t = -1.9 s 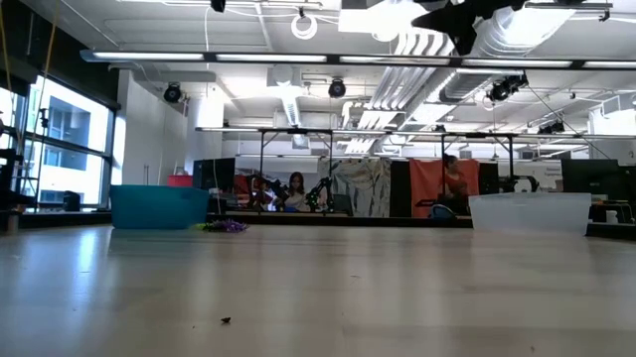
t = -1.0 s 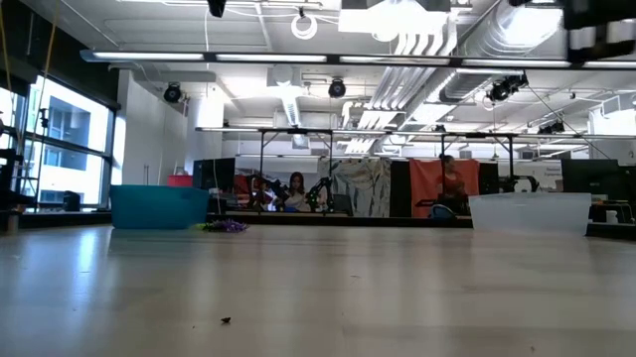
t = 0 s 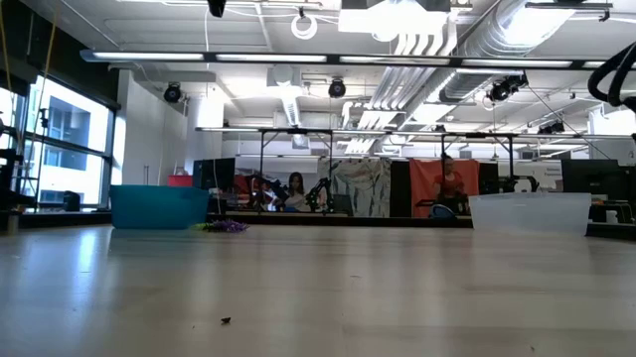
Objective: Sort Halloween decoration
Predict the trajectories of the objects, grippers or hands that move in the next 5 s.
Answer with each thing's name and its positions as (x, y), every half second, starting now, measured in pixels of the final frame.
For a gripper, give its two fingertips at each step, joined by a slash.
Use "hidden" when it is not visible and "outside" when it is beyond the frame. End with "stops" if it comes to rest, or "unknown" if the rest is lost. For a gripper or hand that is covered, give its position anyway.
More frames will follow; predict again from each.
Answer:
robot's left gripper: outside outside outside outside outside outside outside outside (318, 8)/(318, 7) (154, 8)/(154, 8) outside
robot's right gripper: outside outside outside (608, 125)/(608, 125) (438, 32)/(438, 32) outside outside outside outside (377, 12)/(392, 31) (381, 33)/(397, 50)

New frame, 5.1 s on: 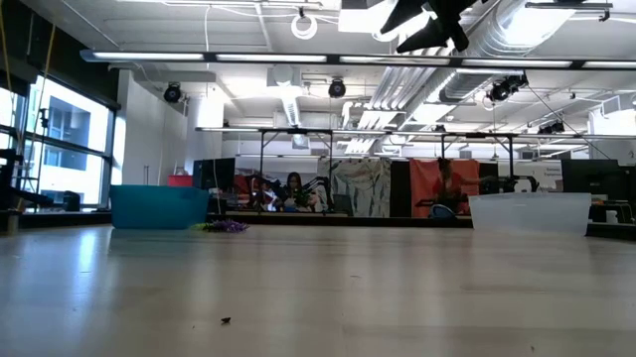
robot's left gripper: outside outside outside (198, 43)/(199, 26) (286, 11)/outside (270, 89)/(275, 80) (241, 193)/(248, 193) (230, 216)/(235, 218) (230, 216)/(235, 219) (231, 218)/(237, 220) (231, 223)/(236, 225)
robot's right gripper: (381, 33)/(397, 51) (381, 34)/(397, 51) (381, 33)/(396, 51) (375, 20)/(386, 42) outside outside outside/(370, 3) outside/(372, 9) stops

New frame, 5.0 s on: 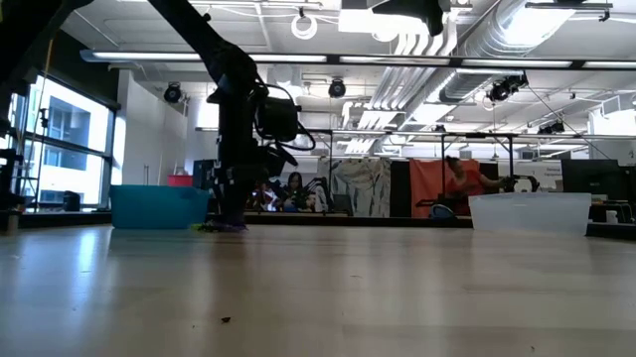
robot's left gripper: (231, 223)/(236, 225) (238, 211)/(238, 211) (229, 207)/(230, 208) (219, 215)/(221, 216) (227, 216)/(229, 217) (226, 219)/(228, 219) (226, 220)/(227, 220) (226, 209)/(226, 209) (222, 201)/(222, 201) (217, 206)/(218, 207) (217, 217)/(218, 219)
robot's right gripper: outside/(373, 10) outside/(373, 10) outside/(373, 11) outside/(374, 14) outside/(374, 14) outside/(374, 14) outside/(374, 15) outside/(374, 15) outside/(375, 18) (359, 6)/(369, 34) (357, 6)/(368, 34)

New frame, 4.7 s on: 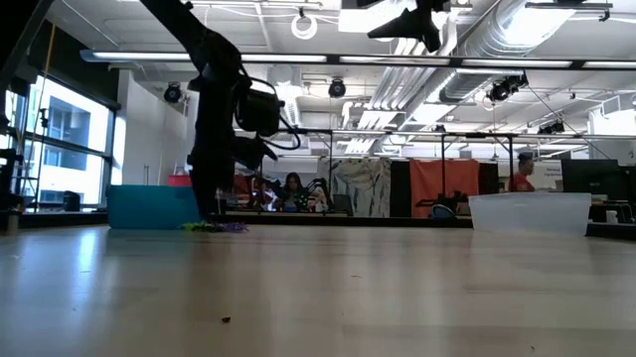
purple plastic spiders: (232, 227) (233, 227) (234, 227) (237, 227) (240, 227) (245, 228) stops
green plastic spiders: (197, 227) (197, 227) (197, 227) (202, 227) (207, 227) stops
robot's left gripper: (204, 215)/(204, 216) (218, 217)/(218, 219) (227, 210)/(221, 210) (225, 218)/(218, 219) (232, 218)/(224, 220) (237, 222)/(229, 223) (244, 220)/(237, 223) (248, 221)/(242, 222) (246, 224)/(240, 226) (247, 212)/(247, 212) (248, 212)/(247, 212)
robot's right gripper: (358, 8)/(368, 36) (357, 6)/(368, 34) (357, 6)/(368, 34) (362, 20)/(373, 46) (367, 30)/(378, 53) stops

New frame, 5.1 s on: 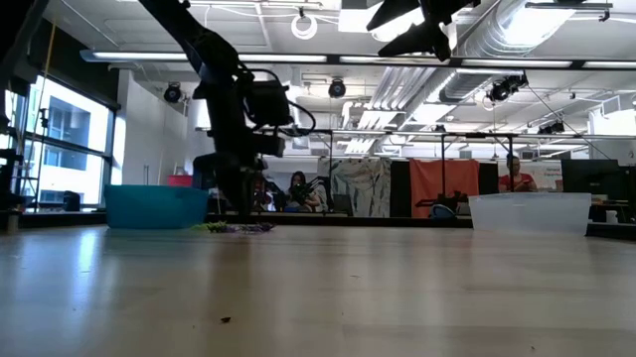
black plastic spiders: (256, 228) (256, 228) (258, 228) (279, 228) (284, 228) stops
robot's left gripper: (247, 215)/(245, 216) (250, 215)/(245, 216) (247, 228)/(241, 229) (235, 221)/(235, 221) (260, 203)/(260, 203) (262, 212)/(255, 213) (267, 223)/(262, 226) (264, 235)/(258, 237) (268, 197)/(268, 198) (307, 37)/(307, 37) outside
robot's right gripper: (367, 31)/(379, 55) (367, 32)/(379, 55) (367, 31)/(379, 55) (367, 32)/(380, 55) (368, 33)/(380, 56) (368, 34)/(380, 56) (368, 34)/(381, 57) (368, 33)/(381, 57) (368, 34)/(381, 57) (363, 23)/(373, 45) outside

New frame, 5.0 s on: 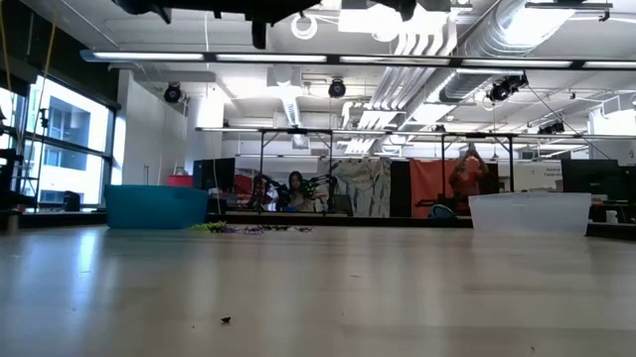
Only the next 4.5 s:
robot's right gripper: outside outside/(332, 2) outside stops

